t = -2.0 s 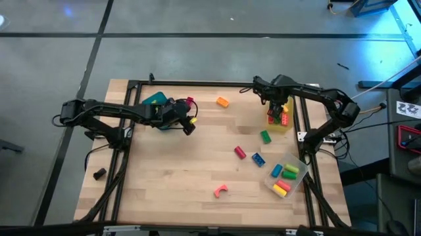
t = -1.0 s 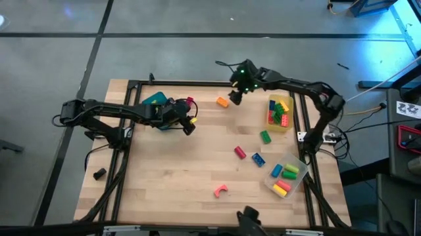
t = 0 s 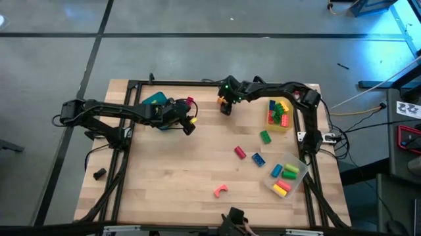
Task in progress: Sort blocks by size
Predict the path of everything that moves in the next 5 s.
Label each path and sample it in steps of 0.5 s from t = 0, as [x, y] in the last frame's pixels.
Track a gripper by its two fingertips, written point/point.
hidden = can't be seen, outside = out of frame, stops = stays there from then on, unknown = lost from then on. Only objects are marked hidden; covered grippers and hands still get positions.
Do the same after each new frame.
orange studded brick: [223, 102] [223, 103] hidden hidden hidden [281, 122] stops
robot's left gripper: [190, 112]/[193, 116] [190, 112]/[193, 116] [190, 112]/[193, 116] [190, 112]/[193, 116] [190, 112]/[193, 116] [190, 111]/[193, 115] [187, 100]/[191, 104] [185, 97]/[189, 100] [188, 97]/[192, 100] [188, 100]/[192, 103] [189, 101]/[192, 103]
robot's right gripper: [221, 105]/[224, 97] [223, 105]/[225, 100] [239, 99]/[240, 95] [263, 106]/[264, 102] [279, 109]/[281, 105] [282, 118]/[284, 112] [281, 118]/[283, 112] [277, 117]/[280, 110] [274, 115]/[277, 109] [273, 116]/[276, 110] [272, 118]/[275, 111]

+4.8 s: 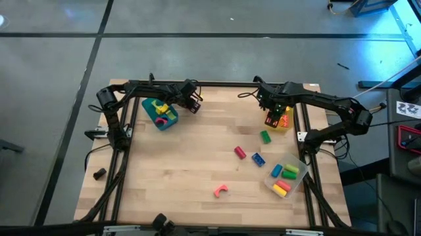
magenta studded brick: hidden hidden hidden [226, 92] [228, 92] [228, 92] [229, 92] [231, 91] [241, 87] hidden hidden
robot's left gripper: [189, 101]/[193, 103] [198, 103]/[199, 104] [219, 102]/[220, 103] [226, 90]/[227, 91] [228, 90]/[230, 91] [230, 92]/[231, 93] [230, 93]/[232, 95] [230, 94]/[233, 98] [229, 98]/[232, 103] [227, 108]/[230, 113] [228, 111]/[231, 116]
robot's right gripper: [273, 116]/[276, 110] [269, 118]/[272, 112] [236, 111]/[239, 106] [229, 102]/[233, 98] [228, 99]/[232, 95] [226, 97]/[231, 93] [228, 95]/[231, 93] [229, 97]/[232, 94] [239, 85]/[242, 82] [268, 104]/[271, 100] [281, 108]/[285, 104]

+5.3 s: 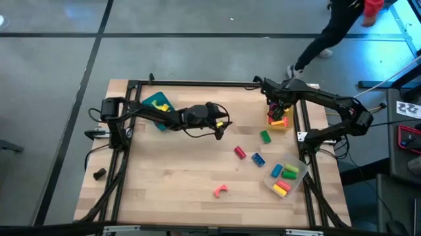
robot's left gripper: [229, 116]/[232, 122] [233, 139]/[233, 147] [231, 151]/[229, 159] [226, 176]/[224, 184] [219, 178]/[220, 185] [220, 184]/[222, 190] [221, 185]/[223, 190] [217, 184]/[219, 189] [215, 176]/[216, 176] [195, 131]/[196, 131] [168, 107]/[169, 108]
robot's right gripper: [280, 110]/[286, 103] [277, 122]/[282, 115] [273, 129]/[278, 121] [271, 131]/[275, 122] [268, 131]/[272, 122] [268, 130]/[272, 122] [265, 130]/[269, 121] [264, 130]/[268, 121] [264, 129]/[268, 121] [256, 130]/[260, 122] [242, 132]/[246, 124]

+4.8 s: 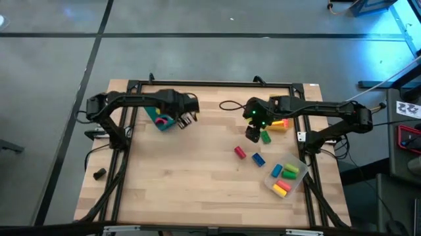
robot's left gripper: [177, 111]/[178, 112] [168, 104]/[169, 107] [171, 104]/[175, 108] [194, 97]/[197, 100] [194, 97]/[197, 101] [196, 101]/[199, 105] [184, 107]/[187, 112] [178, 123]/[179, 128] [170, 122]/[172, 126] [168, 123]/[169, 127] [169, 126]/[170, 130]
robot's right gripper: [246, 133]/[250, 125] [242, 132]/[246, 123] [241, 136]/[245, 128] [240, 150]/[244, 142] [240, 155]/[245, 147] [242, 157]/[244, 151] [255, 155]/[257, 150] [270, 166]/[272, 160] [288, 179]/[290, 173] [291, 182]/[292, 173] [278, 164]/[279, 155]

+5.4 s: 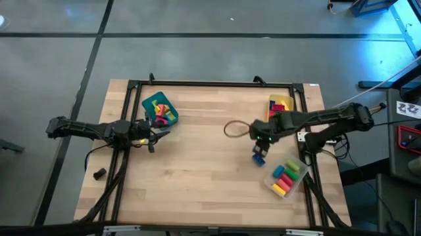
robot's right gripper: [259, 146]/[263, 139] [264, 137]/[270, 132] [263, 139]/[270, 135] [264, 141]/[270, 138] [265, 141]/[270, 139] [271, 127]/[275, 123] [282, 118]/[287, 113] [282, 120]/[288, 114] [278, 128]/[283, 122] [261, 147]/[266, 141] [256, 157]/[261, 152]

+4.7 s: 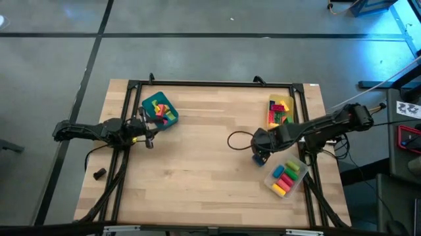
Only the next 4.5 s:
blue studded brick: [259, 159] hidden hidden hidden hidden hidden hidden [274, 119] stops
robot's right gripper: [261, 151]/[266, 145] [256, 158]/[261, 152] [255, 160]/[260, 154] [256, 160]/[260, 155] [258, 156]/[261, 151] [272, 128]/[275, 123] [275, 120]/[280, 111] [277, 117]/[283, 108] [277, 107]/[283, 98] [268, 119]/[271, 108]

